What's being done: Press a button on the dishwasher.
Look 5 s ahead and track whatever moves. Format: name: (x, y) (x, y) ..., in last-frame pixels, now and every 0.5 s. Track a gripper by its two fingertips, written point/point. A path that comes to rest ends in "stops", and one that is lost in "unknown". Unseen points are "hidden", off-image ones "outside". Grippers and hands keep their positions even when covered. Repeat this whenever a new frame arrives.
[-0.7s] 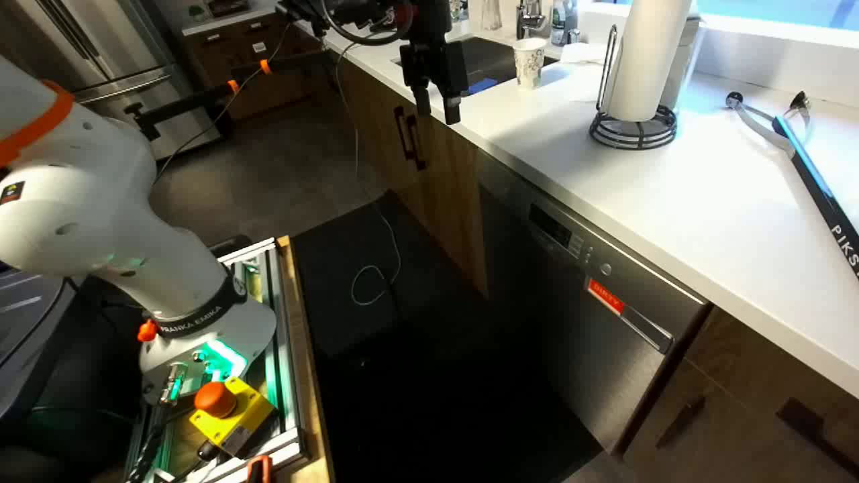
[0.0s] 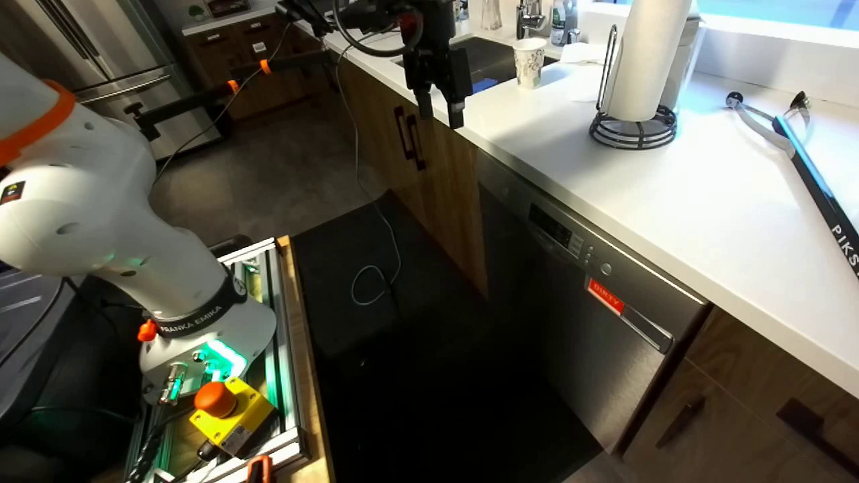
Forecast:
gripper: (457, 128)/(429, 119) (499, 163)/(466, 144) (529, 199)/(495, 174) (540, 232)/(508, 203) (549, 229)/(517, 203) (552, 231)/(539, 221) (558, 236)/(558, 236) (563, 240)/(563, 240) (574, 243)/(574, 243) stops

